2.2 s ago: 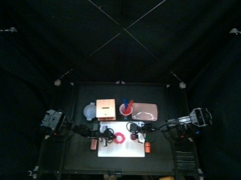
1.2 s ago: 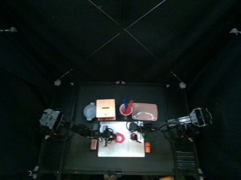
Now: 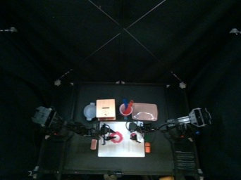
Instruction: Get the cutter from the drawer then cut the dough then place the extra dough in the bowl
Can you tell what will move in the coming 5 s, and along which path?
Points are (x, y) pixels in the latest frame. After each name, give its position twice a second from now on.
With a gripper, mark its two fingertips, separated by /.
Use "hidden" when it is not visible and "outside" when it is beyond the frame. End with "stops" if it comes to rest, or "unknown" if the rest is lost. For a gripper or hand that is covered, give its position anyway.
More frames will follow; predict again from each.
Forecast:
left gripper: (116, 137)/(116, 132) (111, 137)/(115, 133) (110, 133)/(115, 130) (109, 136)/(113, 132) (112, 138)/(115, 136) (113, 139)/(115, 136) stops
right gripper: (130, 138)/(131, 132) (128, 136)/(130, 130) (128, 133)/(129, 127) (129, 133)/(130, 126) (130, 132)/(131, 126) stops

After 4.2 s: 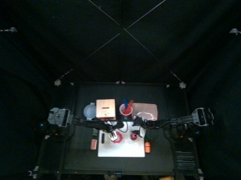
pink dough ring: (117, 137) (117, 137) (117, 137) (117, 137) (116, 136) (112, 132) (104, 119) (92, 108) (90, 110) stops
left gripper: (114, 139)/(116, 137) (114, 139)/(116, 137) (114, 139)/(116, 138) (114, 139)/(115, 138) (113, 137)/(115, 136) (110, 133)/(111, 132) (101, 121)/(102, 119) (88, 110)/(90, 109) (88, 111)/(89, 110) (90, 112)/(92, 111) (90, 113)/(92, 111)

